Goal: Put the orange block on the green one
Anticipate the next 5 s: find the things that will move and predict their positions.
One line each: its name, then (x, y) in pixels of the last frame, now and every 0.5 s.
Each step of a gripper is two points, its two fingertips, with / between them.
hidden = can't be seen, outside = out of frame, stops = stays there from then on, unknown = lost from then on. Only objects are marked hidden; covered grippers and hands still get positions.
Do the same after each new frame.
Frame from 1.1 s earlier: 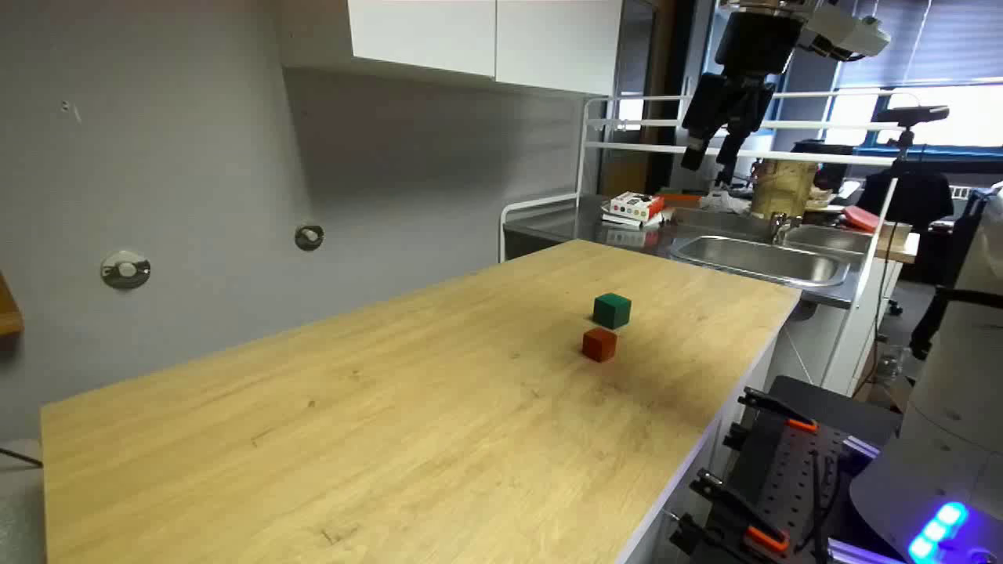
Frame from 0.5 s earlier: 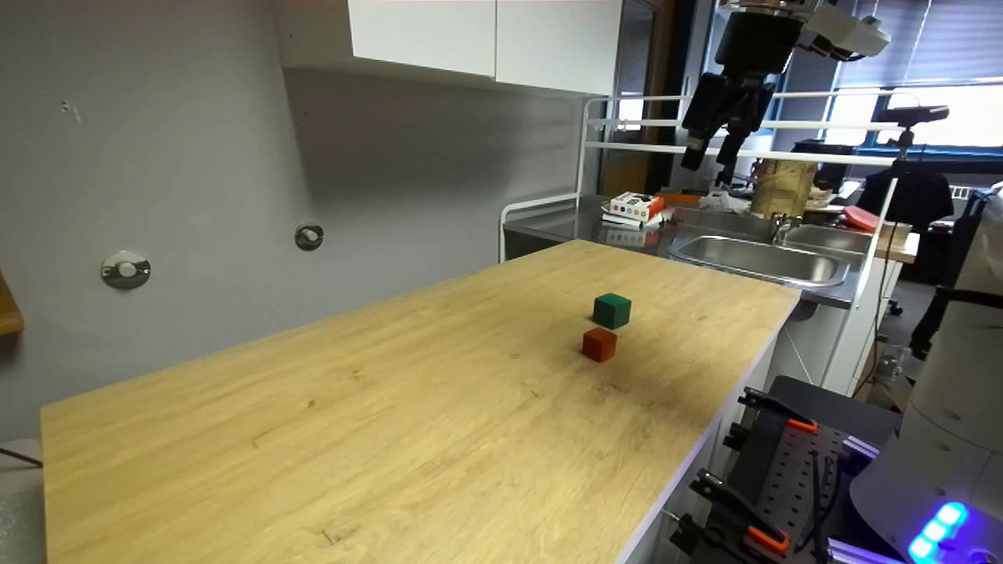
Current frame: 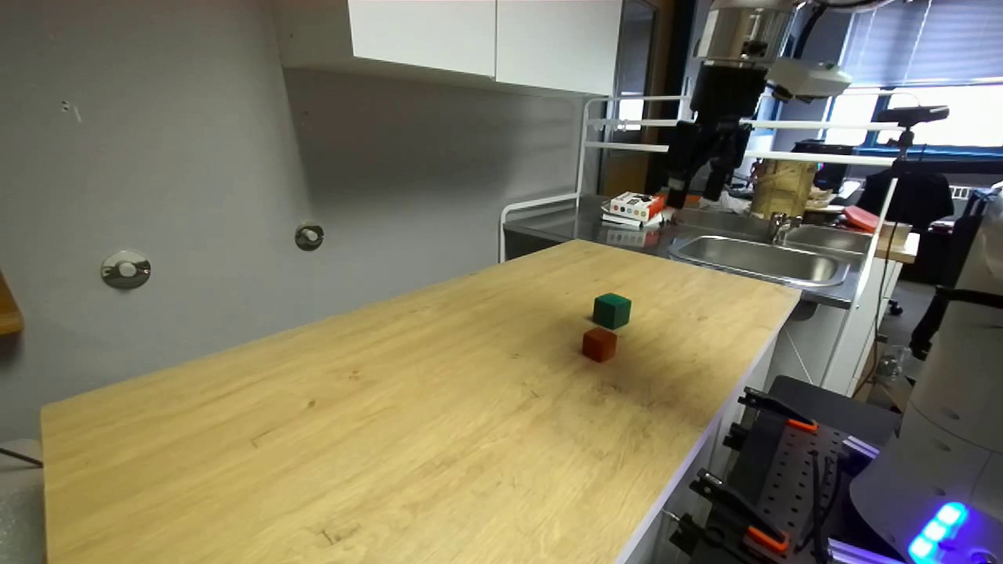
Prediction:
orange block: (599, 345) (599, 345) (599, 345) (599, 345) (599, 345) (599, 345) (599, 345) (599, 344) (602, 338) (610, 309) (619, 279)
gripper: (709, 199)/(675, 206) (664, 276)/(630, 285) (622, 317)/(588, 327) (601, 343)/(570, 352) (587, 346)/(575, 349) (591, 340)/(578, 344) (609, 342)/(577, 351) (614, 346)/(589, 354) (611, 340)/(595, 346) (616, 304)/(599, 307) (628, 286)/(611, 289)

